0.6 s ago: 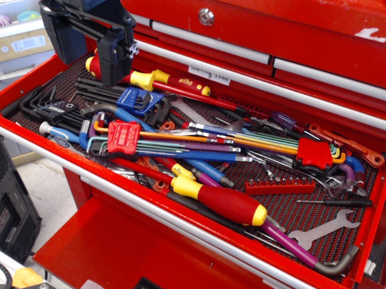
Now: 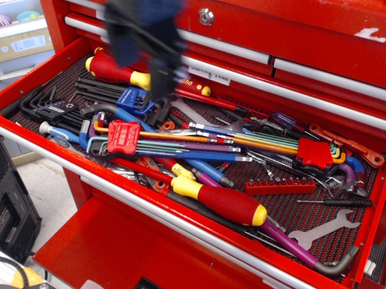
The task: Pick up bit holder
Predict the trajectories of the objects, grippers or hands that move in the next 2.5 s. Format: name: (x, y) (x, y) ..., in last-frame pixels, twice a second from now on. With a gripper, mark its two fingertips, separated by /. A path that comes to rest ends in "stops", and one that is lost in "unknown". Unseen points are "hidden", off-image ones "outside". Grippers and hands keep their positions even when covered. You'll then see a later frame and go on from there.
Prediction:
black robot gripper: (122, 65)/(156, 100) (231, 116)/(258, 156) (270, 170)/(291, 205) (280, 173)/(301, 205) (278, 177)/(299, 206) (282, 184)/(292, 202)

